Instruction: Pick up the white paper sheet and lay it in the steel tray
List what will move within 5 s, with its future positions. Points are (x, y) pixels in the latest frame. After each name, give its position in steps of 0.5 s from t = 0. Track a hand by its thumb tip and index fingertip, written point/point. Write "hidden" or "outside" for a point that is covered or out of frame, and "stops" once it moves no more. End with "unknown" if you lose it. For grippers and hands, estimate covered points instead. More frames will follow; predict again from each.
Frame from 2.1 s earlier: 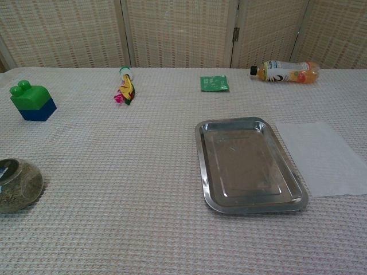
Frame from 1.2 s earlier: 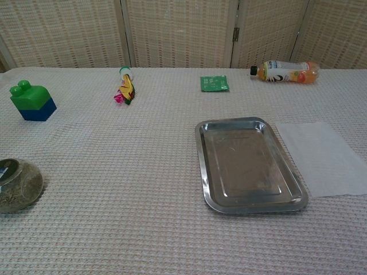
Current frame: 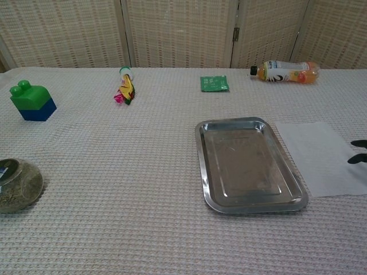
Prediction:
white paper sheet: (322, 158) (322, 157) (329, 162) (328, 160) (335, 135) (329, 95) (297, 85) (266, 127) (253, 155) (250, 159) (249, 160)
right robot hand: (366, 201)/(349, 162) (366, 199)/(339, 164) (366, 192)/(346, 172) (366, 184)/(366, 172) (366, 144)/(366, 133) (356, 82)/(365, 74) (326, 79)/(336, 71) (297, 141)/(302, 131) (284, 176)/(287, 167) (278, 183)/(282, 175) (277, 184)/(265, 156)

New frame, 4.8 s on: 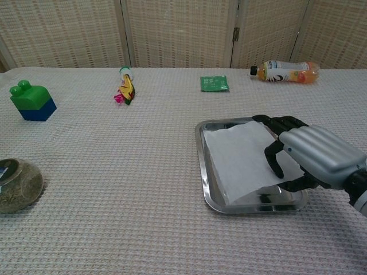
right robot hand: (278, 185)/(281, 176) (274, 183)/(240, 125) (278, 187)/(239, 136) (283, 190)/(239, 146) (283, 188)/(233, 150) (284, 186)/(234, 147) (289, 164)/(243, 111) (341, 219)/(282, 161) (339, 237)/(280, 180) (323, 239)/(269, 183) (320, 238)/(266, 182)

